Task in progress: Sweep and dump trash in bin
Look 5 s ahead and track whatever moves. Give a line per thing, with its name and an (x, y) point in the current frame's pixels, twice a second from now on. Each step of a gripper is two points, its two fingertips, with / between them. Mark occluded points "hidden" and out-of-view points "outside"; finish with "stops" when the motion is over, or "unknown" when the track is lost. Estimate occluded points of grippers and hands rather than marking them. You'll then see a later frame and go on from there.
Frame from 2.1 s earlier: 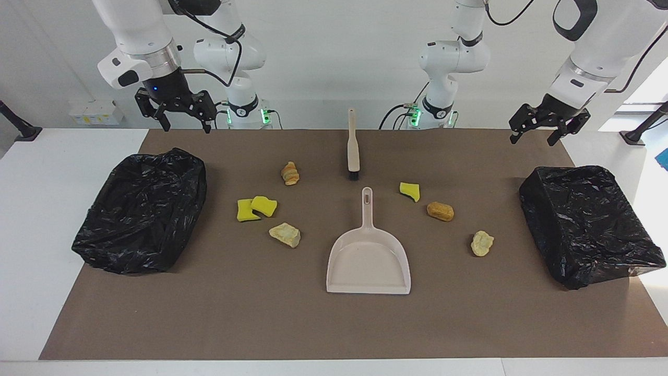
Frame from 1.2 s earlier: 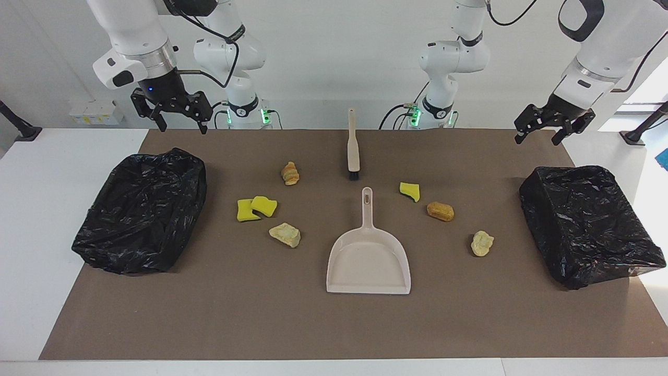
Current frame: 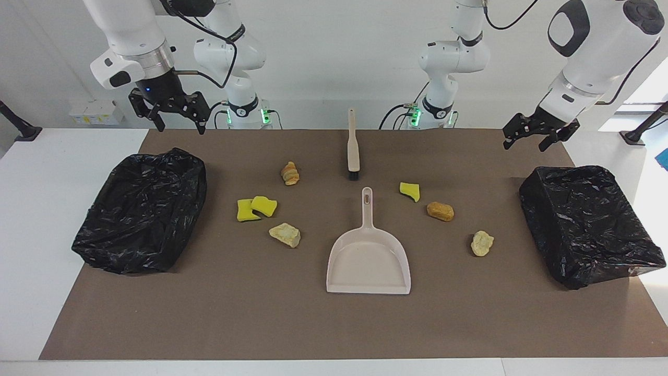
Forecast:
beige dustpan: (368, 253) (368, 253) (368, 253) (368, 253) (368, 253) (368, 253) (368, 253) (368, 253) (368, 253) (365, 254) (354, 261)
beige hand brush with black bristles: (353, 147) (353, 147) (353, 147) (353, 147) (353, 147) (353, 147) hidden (353, 147) hidden (395, 138) (419, 151)
robot's left gripper: (479, 156)/(511, 160) (416, 165)/(446, 170) (360, 155)/(386, 159) (342, 129)/(366, 133) (341, 124)/(365, 129) (342, 129)/(360, 132) (344, 130)/(358, 133) (350, 130)/(357, 130) (369, 121)/(376, 121) (396, 122)/(403, 121) (432, 152)/(440, 151)
robot's right gripper: (163, 129)/(200, 132) (163, 130)/(200, 132) (175, 132)/(212, 134) (220, 154)/(257, 155) (284, 192)/(319, 195) (332, 213)/(364, 217) (354, 211)/(385, 213) (355, 218)/(384, 220) (359, 220)/(376, 221) (356, 224)/(366, 225) (333, 230)/(343, 228)

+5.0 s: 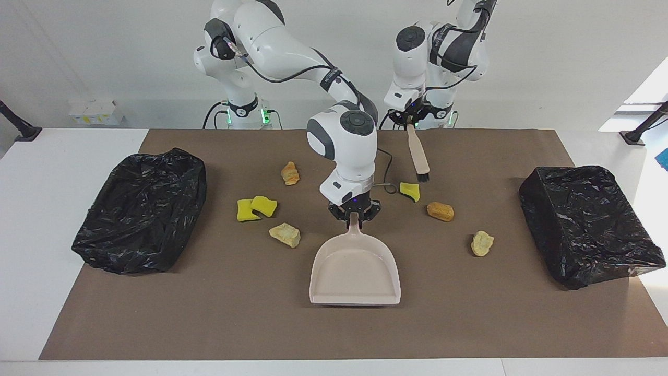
beige dustpan: (355, 261) (345, 266) (333, 265) (326, 260) (324, 249) (320, 245) (325, 243) (333, 241) stops
beige hand brush with black bristles: (416, 149) (478, 194) (510, 222) (489, 221) (439, 213) (421, 204) (433, 189) (422, 165) (393, 159) (407, 187) (407, 202)
yellow sponge piece: (410, 191) (410, 191) (410, 191) (410, 191) (406, 186) (400, 175) (400, 175) (400, 175) (403, 180) (416, 207) (411, 223)
brown bread roll: (440, 211) (440, 211) (440, 211) (438, 210) (423, 204) (407, 196) (405, 196) (405, 196) (406, 199) (407, 216) (395, 223)
small croissant with pale underside: (481, 243) (481, 243) (481, 243) (471, 243) (419, 237) (398, 231) (397, 231) (397, 231) (396, 231) (392, 231) (381, 233)
robot's left gripper: (430, 150)/(437, 149) (481, 178)/(489, 179) (504, 200)/(513, 201) (468, 196)/(475, 198) (431, 189)/(439, 191) (417, 183)/(425, 184) (417, 167)/(424, 165) (393, 153)/(396, 147) (366, 156)/(368, 151) (387, 181)/(391, 177) (389, 187)/(394, 185)
robot's right gripper: (334, 230)/(345, 227) (310, 239)/(318, 233) (291, 248)/(296, 240) (291, 245)/(294, 236) (290, 245)/(291, 235) (284, 250)/(283, 241) (290, 252)/(288, 243) (300, 251)/(298, 242) stops

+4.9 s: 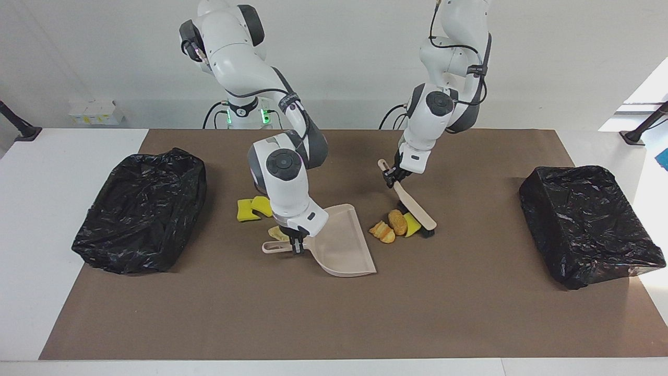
beige dustpan: (334, 241) (332, 244) (331, 246) (330, 245) (334, 239) (330, 240) (331, 241) (331, 243) (329, 246) (321, 250) (283, 234)
beige hand brush with black bristles: (410, 202) (392, 204) (375, 207) (353, 215) (394, 225) (426, 229) (399, 225) (365, 222) (377, 224) (384, 208) (373, 175)
yellow sponge piece: (411, 223) hidden hidden (385, 264) (387, 257) (388, 257) (367, 258) (330, 258) (320, 251) (308, 249) (272, 231)
brown bread roll: (398, 221) (386, 228) (377, 234) (398, 234) (402, 235) (402, 235) (381, 234) (347, 234) (341, 236) (333, 239) (301, 221)
small croissant with pale underside: (382, 232) (376, 240) (372, 247) (373, 245) (377, 241) (377, 241) (359, 240) (330, 239) (325, 240) (317, 243) (283, 227)
robot's left gripper: (389, 187)/(395, 185) (376, 186)/(382, 185) (352, 195)/(358, 194) (328, 192)/(335, 192) (382, 207)/(388, 205) (407, 208)/(414, 206) (381, 205)/(388, 205) (343, 195)/(350, 196) (362, 201)/(369, 202) (387, 187)/(394, 187) (362, 153)/(369, 153)
robot's right gripper: (298, 252)/(297, 243) (297, 254)/(296, 244) (293, 256)/(292, 247) (297, 254)/(296, 245) (297, 243)/(297, 233) (295, 242)/(295, 233) (296, 243)/(296, 234) (296, 245)/(295, 236) (293, 249)/(293, 240) (285, 256)/(286, 246) (247, 231)/(250, 222)

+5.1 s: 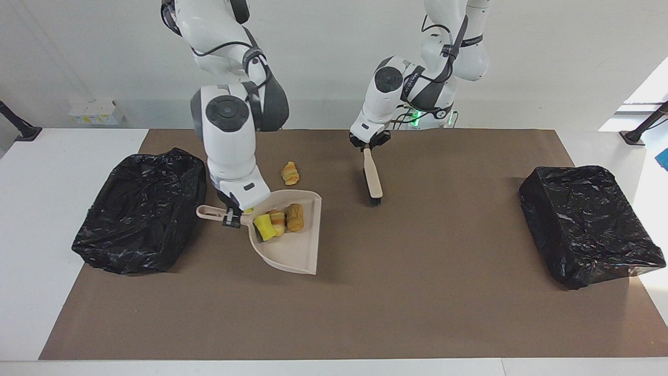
beige dustpan: (277, 230) (206, 205) (158, 179) (133, 176) (128, 176) (129, 178) (122, 176) (117, 175) (125, 170) (128, 173) (131, 174)
yellow sponge piece: (265, 227) (193, 201) (143, 175) (120, 170) (122, 176) (130, 181) (127, 180) (124, 179) (142, 180) (149, 185) (153, 186)
brown bread roll: (295, 217) (226, 194) (177, 171) (155, 168) (166, 177) (178, 184) stops
small croissant with pale underside: (277, 222) (207, 198) (158, 173) (136, 169) (146, 174) (161, 180) (162, 188) stops
robot's left gripper: (361, 151)/(368, 151) (355, 145)/(361, 144) (357, 154)/(377, 151) (394, 179)/(420, 179) (435, 198)/(464, 198) (479, 174)/(511, 176) (491, 161)/(526, 163) (510, 154)/(545, 154) stops
robot's right gripper: (239, 227)/(242, 218) (162, 198)/(167, 188) (112, 170)/(117, 161) (82, 160)/(87, 151) (84, 161)/(90, 152) (83, 157)/(89, 149) (74, 152)/(79, 143) (86, 146)/(92, 137) (88, 142)/(94, 133) (96, 147)/(100, 138) (101, 150)/(105, 140)

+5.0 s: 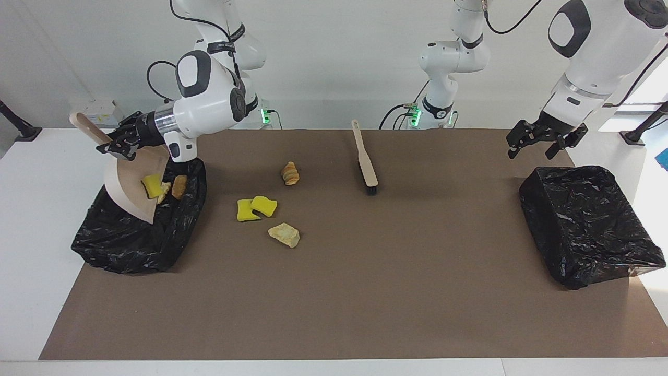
beige dustpan: (130, 174) (131, 171) (127, 171) (123, 173) (122, 177) (124, 177) (125, 176) (127, 175) (137, 182) (147, 190) (164, 201)
yellow sponge piece: (152, 186) (156, 182) (155, 180) (152, 184) (153, 187) (157, 193) (161, 198) (166, 204) hidden hidden hidden
robot's right gripper: (101, 150)/(105, 140) (99, 150)/(103, 140) (91, 148)/(96, 138) (89, 149)/(95, 140) (91, 155)/(96, 145) (90, 157)/(92, 146) (90, 153)/(96, 143) (91, 155)/(95, 145) (75, 148)/(82, 138) (106, 154)/(118, 149) (147, 170)/(160, 167)

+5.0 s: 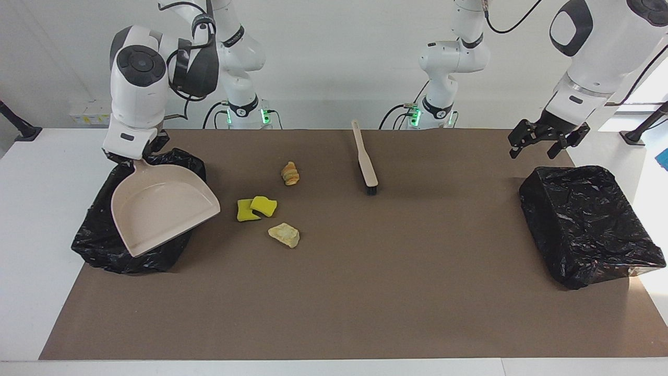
beige dustpan: (161, 200) (226, 226) (282, 242) (331, 248) (370, 247) (387, 245) stops
robot's right gripper: (145, 169)/(158, 166) (214, 188)/(226, 186) (270, 204)/(281, 203) (326, 209)/(337, 208) (363, 217)/(373, 216) (375, 212)/(385, 211) (359, 215)/(387, 214) (319, 215)/(353, 214) (260, 188)/(296, 192) (205, 142)/(242, 148) (193, 137)/(229, 143)

